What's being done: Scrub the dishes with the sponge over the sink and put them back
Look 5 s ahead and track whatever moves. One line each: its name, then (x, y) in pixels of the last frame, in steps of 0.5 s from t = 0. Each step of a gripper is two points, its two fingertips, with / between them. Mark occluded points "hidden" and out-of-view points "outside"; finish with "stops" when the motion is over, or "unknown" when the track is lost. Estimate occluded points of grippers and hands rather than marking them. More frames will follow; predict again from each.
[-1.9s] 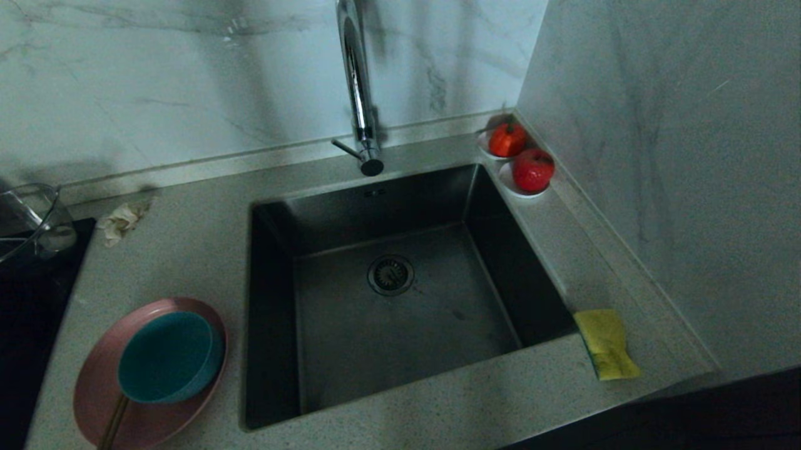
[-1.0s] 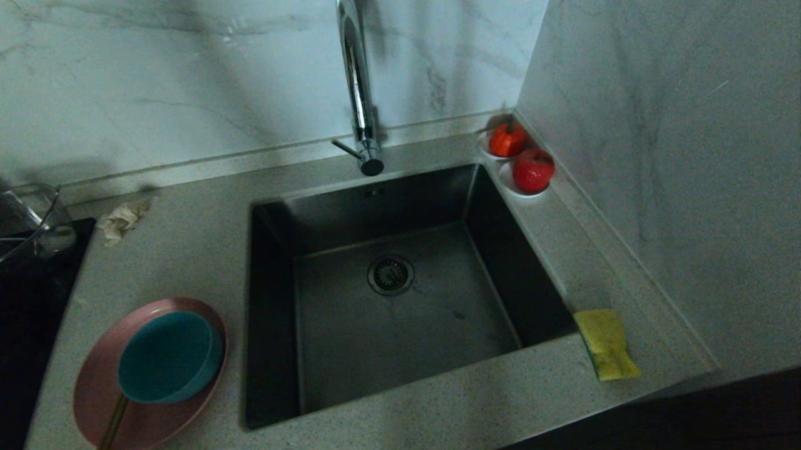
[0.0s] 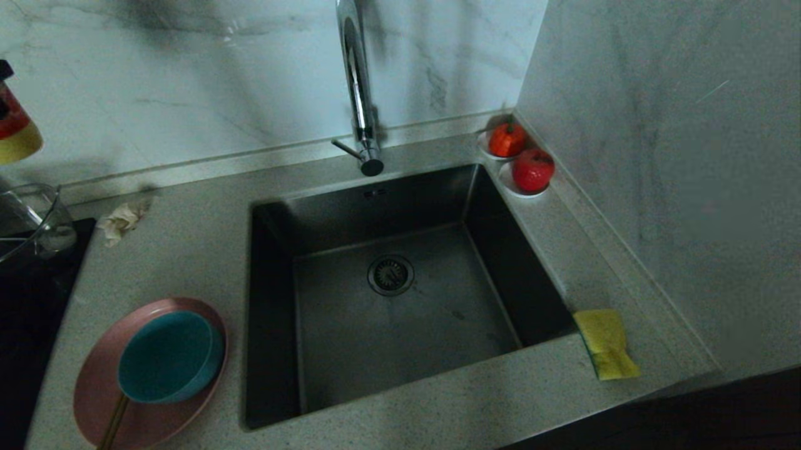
yellow and orange dish soap bottle: (8, 115) (22, 127) (61, 153) (81, 168) (95, 169) (110, 169) (113, 165) stops
robot's left gripper: outside/(4, 67) (16, 140)/(64, 128) (79, 191)/(116, 177) (101, 216)/(134, 201) (110, 202)/(141, 189) (119, 200)/(148, 187) (125, 197)/(153, 184) (129, 194)/(156, 181) (130, 191)/(156, 177) (119, 194)/(159, 173) (100, 181)/(152, 153)

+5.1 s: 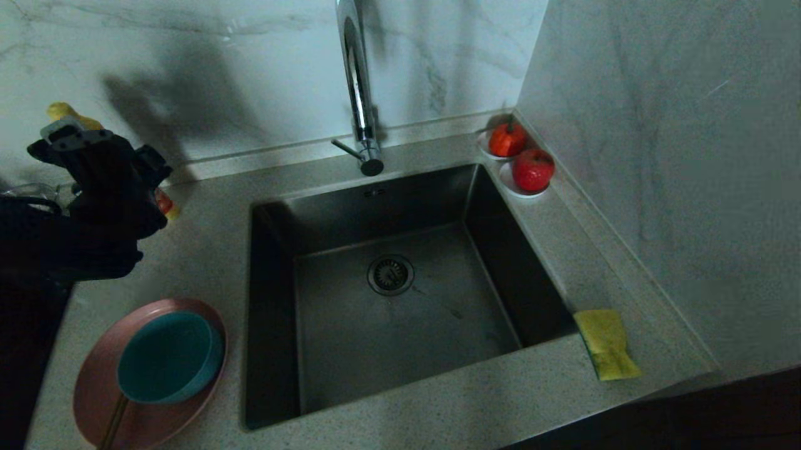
robot's left gripper: (95, 176)/(148, 148) (34, 109)/(105, 74) outside (49, 5)/(50, 5) (203, 92)/(204, 91) (292, 114)/(293, 114) (324, 135)/(325, 135) (327, 136)/(327, 136) (325, 132)/(325, 132) (333, 137)/(333, 137) (336, 134)/(337, 134)

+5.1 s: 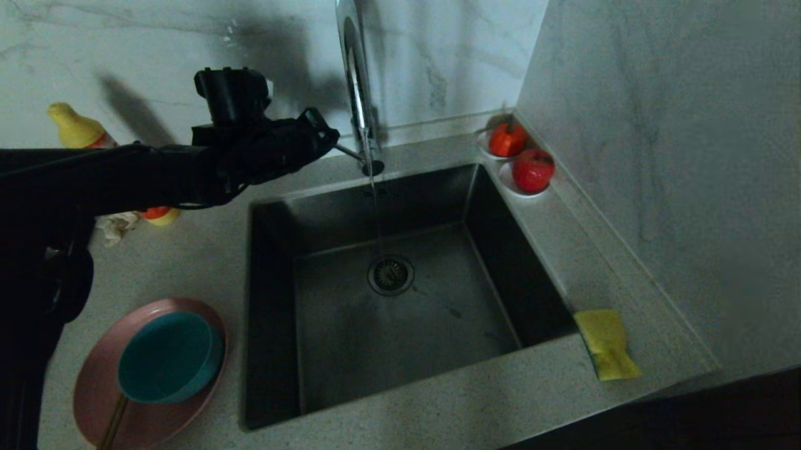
robot's left gripper: (336, 133)/(337, 133) (342, 139)/(342, 139) (353, 143)/(353, 143) (353, 150)/(354, 150) (319, 116)/(319, 116) (243, 84)/(244, 84) (39, 70)/(41, 70) outside outside outside outside

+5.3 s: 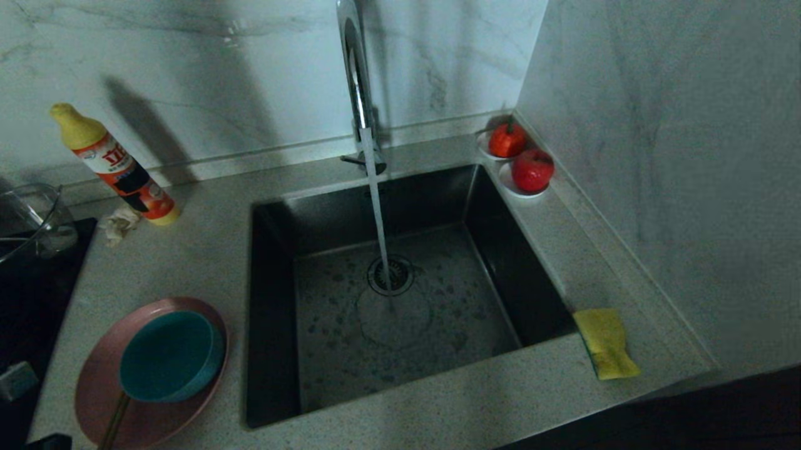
wooden chopsticks: (120, 408) (120, 408) (121, 405) (123, 395) (124, 387) (123, 388) (112, 386) (100, 380) (66, 365) (19, 347) (93, 250)
pink plate: (149, 374) (149, 374) (149, 372) (151, 365) (151, 356) stops
teal bowl: (170, 357) (170, 357) (171, 356) (171, 347) (171, 339) stops
robot's left gripper: outside outside outside outside/(163, 434) outside/(163, 425) outside/(149, 433) outside/(123, 448) (116, 443)/(121, 441) (92, 439)/(97, 436) (36, 371)/(41, 368) (60, 213)/(65, 211)

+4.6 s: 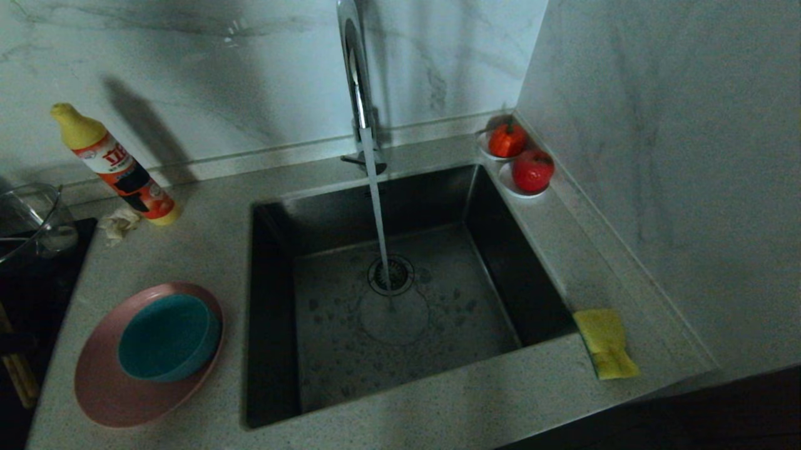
wooden chopsticks: (10, 344) (114, 227) (217, 136) (311, 213) (347, 246) (364, 247) (366, 240) (365, 234) (365, 234) (344, 254) (294, 297)
robot's left gripper: (23, 345)/(29, 342) (87, 191)/(91, 189) (244, 196)/(248, 195) (309, 267)/(312, 268) (342, 295)/(345, 296) (365, 296)/(367, 297) (361, 288)/(364, 289) (366, 278)/(369, 278) (369, 272)/(372, 273) (346, 303)/(349, 303) (294, 347)/(298, 347)

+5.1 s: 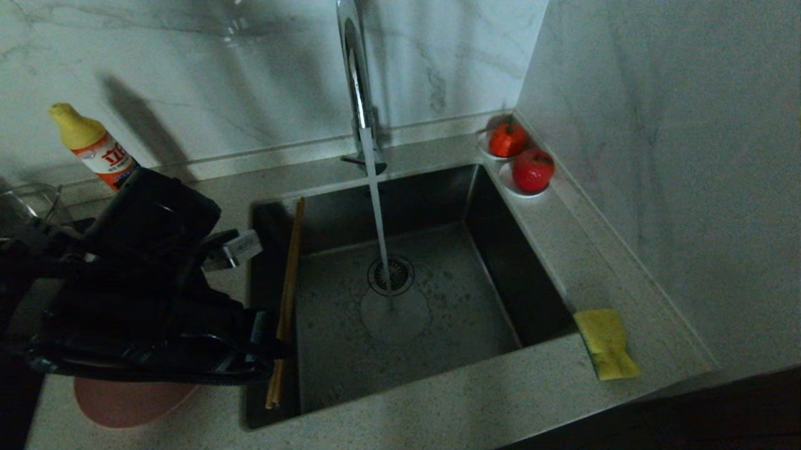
wooden chopsticks: (287, 304) (253, 335) (226, 338) (177, 284) (90, 215) (31, 183) (10, 180) hidden hidden hidden hidden
robot's left gripper: (286, 353)/(290, 353) (258, 380)/(263, 379) (233, 374)/(238, 372) (210, 349)/(215, 346) (125, 275)/(130, 272) (54, 205)/(60, 202) outside/(0, 150) outside outside outside outside

